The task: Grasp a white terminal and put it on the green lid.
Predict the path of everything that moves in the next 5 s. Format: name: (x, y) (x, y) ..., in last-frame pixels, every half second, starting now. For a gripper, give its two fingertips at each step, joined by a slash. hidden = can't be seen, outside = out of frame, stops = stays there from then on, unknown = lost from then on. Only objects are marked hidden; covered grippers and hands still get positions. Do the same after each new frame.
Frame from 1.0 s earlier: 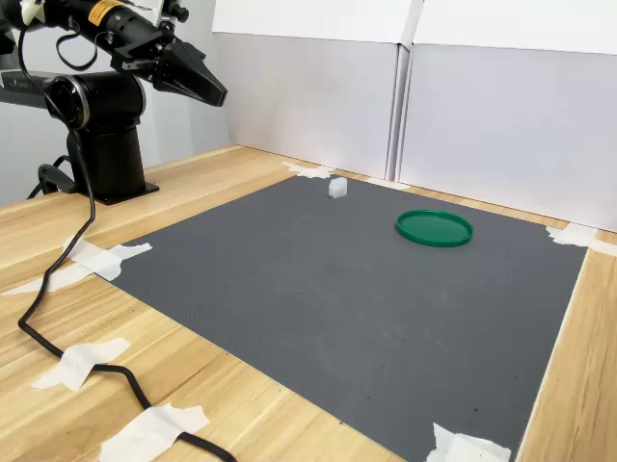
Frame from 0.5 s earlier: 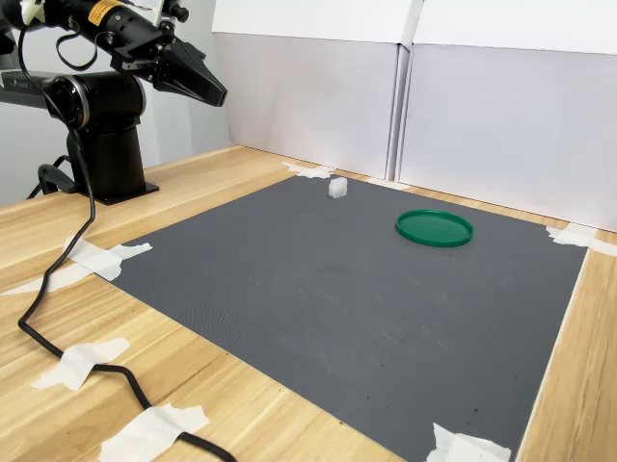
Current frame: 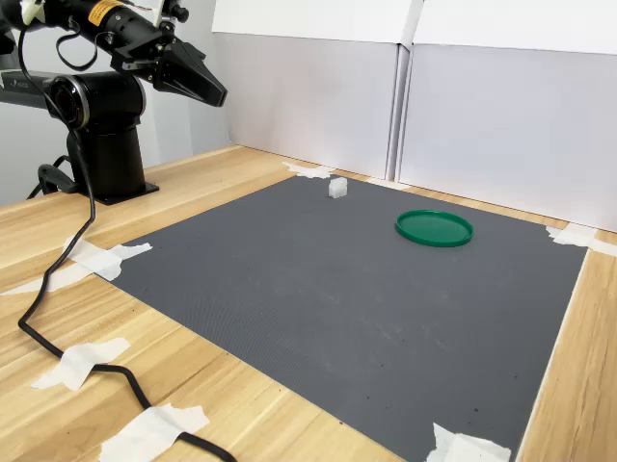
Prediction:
black robot gripper: (219, 98)/(224, 99) (232, 73)/(237, 73) (259, 49)/(265, 49) (270, 61)/(280, 61) (280, 82)/(302, 84) (291, 103)/(322, 107) (307, 123)/(339, 129) (323, 143)/(356, 151) (325, 162)/(356, 170) (326, 178)/(356, 188) (326, 189)/(350, 196)

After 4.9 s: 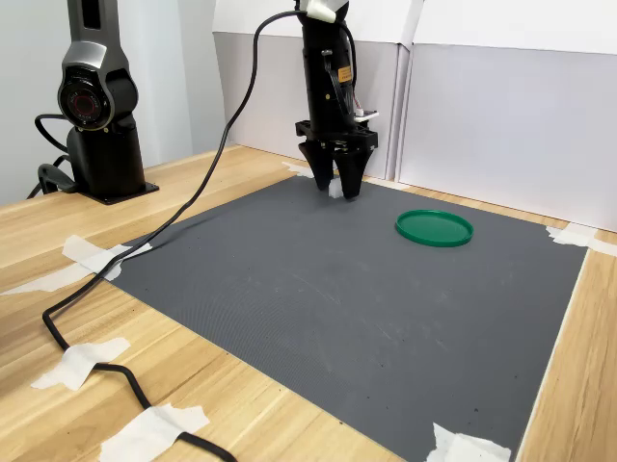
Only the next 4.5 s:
white terminal block: (337, 188) (335, 188) (351, 120) (422, 123) (423, 156) (424, 189) (424, 215) stops
black robot gripper: (325, 188)/(352, 196) (329, 193)/(340, 195) (345, 126)/(358, 128) (415, 130)/(431, 131) (414, 158)/(432, 163) (413, 187)/(434, 194) (412, 205)/(439, 218) (415, 106)/(439, 105) (317, 50)/(325, 49) (241, 21)/(248, 22)

